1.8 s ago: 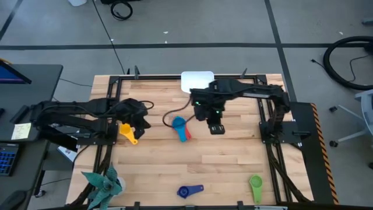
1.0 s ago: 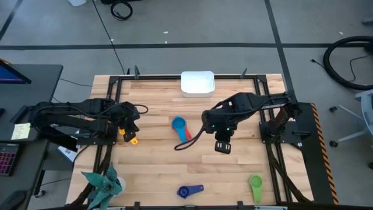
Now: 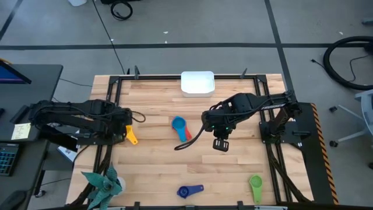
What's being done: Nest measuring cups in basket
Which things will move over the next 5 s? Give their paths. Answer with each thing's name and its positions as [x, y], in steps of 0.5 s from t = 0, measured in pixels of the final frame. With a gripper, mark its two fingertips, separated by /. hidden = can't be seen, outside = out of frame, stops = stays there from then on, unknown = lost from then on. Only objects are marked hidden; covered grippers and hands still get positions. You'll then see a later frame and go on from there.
yellow measuring cup: [128, 132] [128, 132] [127, 133] [127, 133] [126, 132] [124, 131] [136, 129] [161, 122] [176, 127] stops
robot's left gripper: [124, 128]/[125, 133] [123, 130]/[124, 135] [129, 128]/[133, 130] [130, 125]/[134, 126] [128, 128]/[132, 128] [130, 129]/[131, 130] [144, 130]/[145, 130] [173, 118]/[173, 118] [184, 126]/[185, 127] stops
robot's right gripper: [217, 138]/[217, 137] [216, 138]/[217, 137] [216, 138]/[217, 137] [216, 138]/[216, 138] [216, 140]/[216, 139] [215, 140]/[215, 139] [217, 139]/[217, 139] [223, 141]/[223, 140] [227, 140]/[227, 139] [229, 143]/[229, 142] [229, 143]/[229, 142]

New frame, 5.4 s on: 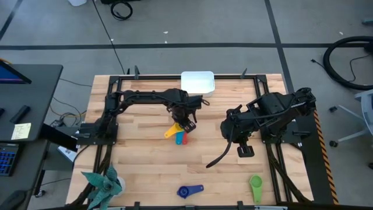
yellow measuring cup: [177, 128] [177, 128] [178, 128] [179, 129] [181, 129] [182, 129] [184, 128] stops
robot's left gripper: [182, 125]/[184, 128] [164, 118]/[167, 122] [161, 126]/[163, 130] [166, 132]/[167, 136] [174, 136]/[175, 140] [177, 136]/[178, 140] [180, 138]/[181, 142] [178, 138]/[179, 141] [182, 138]/[181, 142] [175, 133]/[174, 137] [170, 125]/[169, 129]
robot's right gripper: [229, 143]/[229, 142] [222, 135]/[222, 134] [209, 138]/[209, 138] [199, 139]/[200, 139] [196, 136]/[196, 136] [197, 135]/[197, 135] [198, 133]/[198, 133] [193, 135]/[193, 135] [192, 139]/[192, 139] [193, 141]/[193, 141] [217, 141]/[217, 141]

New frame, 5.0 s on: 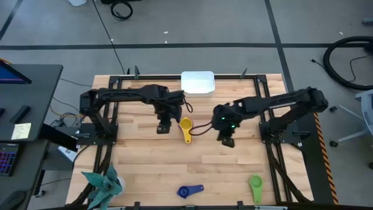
green measuring cup: [256, 187] [256, 187] [256, 187] [256, 187] [256, 187] [256, 187] [253, 183] [242, 177] [226, 158] [210, 141] [196, 132]
robot's left gripper: [170, 125]/[169, 129] [163, 122]/[163, 126] [160, 125]/[160, 129] [160, 125]/[160, 130] [161, 125]/[161, 129] [161, 125]/[161, 129] [161, 125]/[161, 129] [160, 125]/[160, 130] [154, 124]/[154, 129] [149, 121]/[149, 126] [147, 121]/[147, 125]
robot's right gripper: [217, 141]/[217, 141] [244, 148]/[245, 146] [255, 163]/[259, 157] [258, 178]/[261, 172] [259, 181]/[261, 176] [258, 180]/[261, 175] [254, 176]/[256, 173] [245, 175]/[245, 175] [226, 148]/[227, 148] [202, 124]/[202, 124] [189, 122]/[189, 121]

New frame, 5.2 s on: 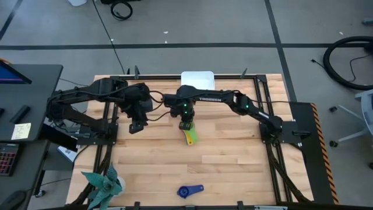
robot's left gripper: [147, 121]/[147, 125] [147, 121]/[147, 125] [147, 121]/[147, 125] [147, 121]/[147, 125] [147, 121]/[147, 125] [147, 121]/[147, 125] [147, 121]/[147, 125] [147, 121]/[147, 125] [147, 122]/[147, 127] [151, 123]/[153, 128] [170, 130]/[170, 135]
robot's right gripper: [189, 124]/[189, 123] [188, 126]/[189, 123] [191, 129]/[192, 124] [192, 125]/[192, 122] [192, 124]/[192, 123] [191, 124]/[192, 122] [190, 126]/[191, 123] [190, 130]/[191, 126] [191, 126]/[191, 126] [198, 125]/[198, 125] [219, 127]/[219, 127]

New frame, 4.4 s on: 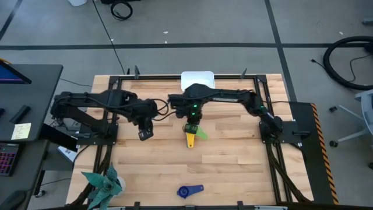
robot's left gripper: [150, 123]/[151, 128] [166, 129]/[167, 134] [177, 134]/[178, 138] [184, 139]/[183, 143] [186, 140]/[186, 145] [189, 140]/[188, 145] [183, 142]/[181, 146] [188, 142]/[187, 146] [191, 140]/[190, 144] stops
robot's right gripper: [194, 126]/[194, 126] [218, 126]/[218, 126] [208, 132]/[208, 132] [209, 134]/[209, 134] [205, 136]/[205, 136] [206, 138]/[206, 138] [205, 138]/[205, 138] [204, 140]/[204, 140] [210, 140]/[210, 140] [208, 129]/[208, 129] [206, 132]/[206, 132]

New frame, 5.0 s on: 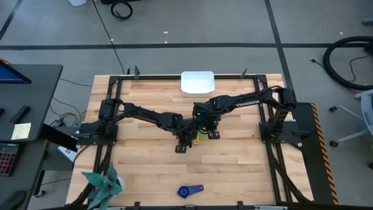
robot's left gripper: [191, 139]/[190, 144] [195, 139]/[195, 143] [192, 138]/[191, 142] [193, 138]/[193, 142] [188, 139]/[188, 143] [185, 139]/[185, 143] [177, 142]/[176, 146] [168, 150]/[168, 154] [159, 159]/[158, 163] stops
robot's right gripper: [206, 132]/[206, 132] [207, 137]/[207, 137] [205, 130]/[205, 130] [206, 130]/[206, 130] [204, 122]/[204, 121] [201, 130]/[201, 130] [211, 134]/[211, 133] [210, 149]/[210, 149] [192, 171]/[192, 167] [198, 187]/[195, 181] [198, 187]/[196, 182]

